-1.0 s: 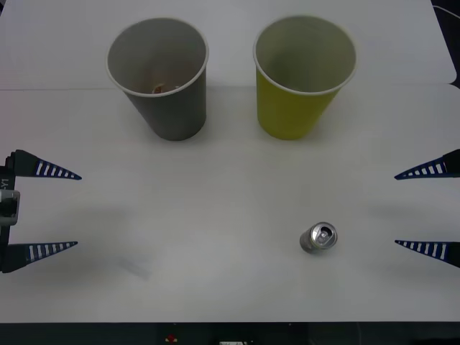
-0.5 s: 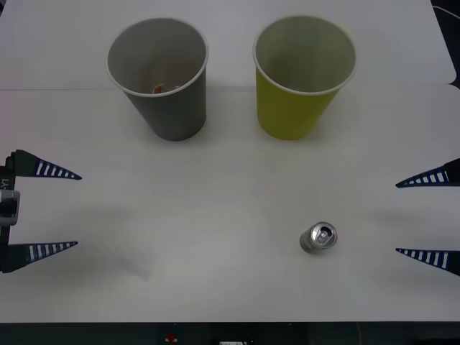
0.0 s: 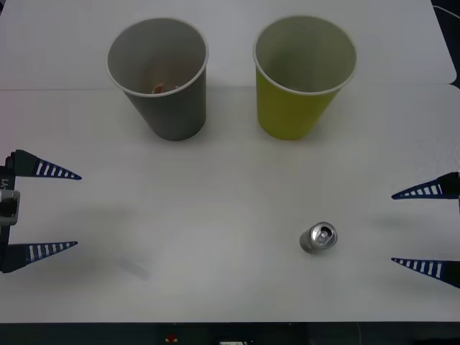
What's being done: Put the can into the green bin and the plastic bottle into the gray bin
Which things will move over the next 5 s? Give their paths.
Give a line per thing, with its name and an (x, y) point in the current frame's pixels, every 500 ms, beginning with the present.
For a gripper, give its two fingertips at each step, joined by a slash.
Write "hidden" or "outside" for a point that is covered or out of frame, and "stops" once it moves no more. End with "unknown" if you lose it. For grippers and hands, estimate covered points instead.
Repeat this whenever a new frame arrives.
drink can: (318, 238) (318, 238) (318, 238) (318, 238) (318, 238) (318, 238) (318, 238) (328, 232) (340, 225) (353, 217) (360, 198)
right gripper: (392, 197)/(392, 259) (378, 205)/(376, 265) (360, 210)/(354, 267) (341, 213)/(335, 265) (319, 213)/(313, 263) (309, 214)/(301, 261) (307, 224)/(303, 250) (315, 221)/(312, 239) (327, 213)/(324, 230) (338, 204)/(336, 221) (342, 185)/(339, 199)

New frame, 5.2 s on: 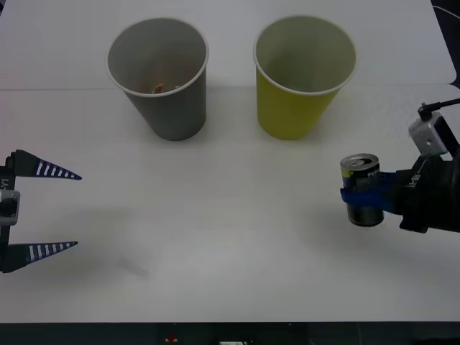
drink can: (362, 190) (378, 147) (369, 96) (353, 53) (331, 37) (315, 52) (298, 92) (295, 95) stops
right gripper: (344, 177)/(341, 190) (356, 138)/(355, 149) (348, 94)/(346, 102) (332, 57)/(330, 62) (311, 42)/(309, 45) (301, 39)/(299, 44) (306, 36)/(299, 51) (340, 27)/(317, 56) (364, 48)/(346, 93) (378, 89)/(371, 147) (386, 129)/(386, 192)

